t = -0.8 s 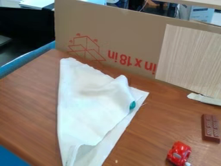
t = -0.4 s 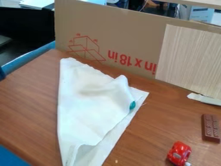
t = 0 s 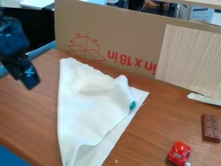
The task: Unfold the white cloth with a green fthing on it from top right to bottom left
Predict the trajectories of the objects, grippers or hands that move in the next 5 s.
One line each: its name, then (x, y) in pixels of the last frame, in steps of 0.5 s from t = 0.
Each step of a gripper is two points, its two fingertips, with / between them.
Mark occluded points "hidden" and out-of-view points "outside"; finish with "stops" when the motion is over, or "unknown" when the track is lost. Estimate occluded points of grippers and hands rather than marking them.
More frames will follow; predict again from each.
white cloth: (92, 110) (92, 110) (92, 110) (92, 110) (92, 110) (92, 110) (93, 110) (93, 110) (93, 110) (92, 110) (84, 111)
green toy cucumber: (126, 99) (126, 99) (126, 99) (126, 99) (126, 99) (126, 99) (125, 99) (124, 99) (121, 101) stops
black robot gripper: (17, 79)/(33, 88) (56, 78)/(78, 84) (87, 79)/(111, 82) (106, 84)/(130, 85) (110, 87)/(133, 87) (113, 89)/(135, 88) (118, 89)/(132, 88) (119, 88)/(125, 88) (106, 83)/(112, 82) (79, 82)/(86, 82) (51, 80)/(57, 81)

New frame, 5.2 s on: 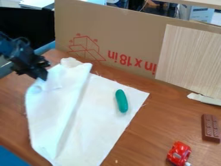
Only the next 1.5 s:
white cloth: (79, 111) (64, 108) (58, 107) (58, 107)
green toy cucumber: (122, 101) (117, 101) stops
black robot gripper: (39, 79)/(45, 80) (14, 76)/(20, 78) (0, 80)/(3, 82) (0, 76)/(0, 77)

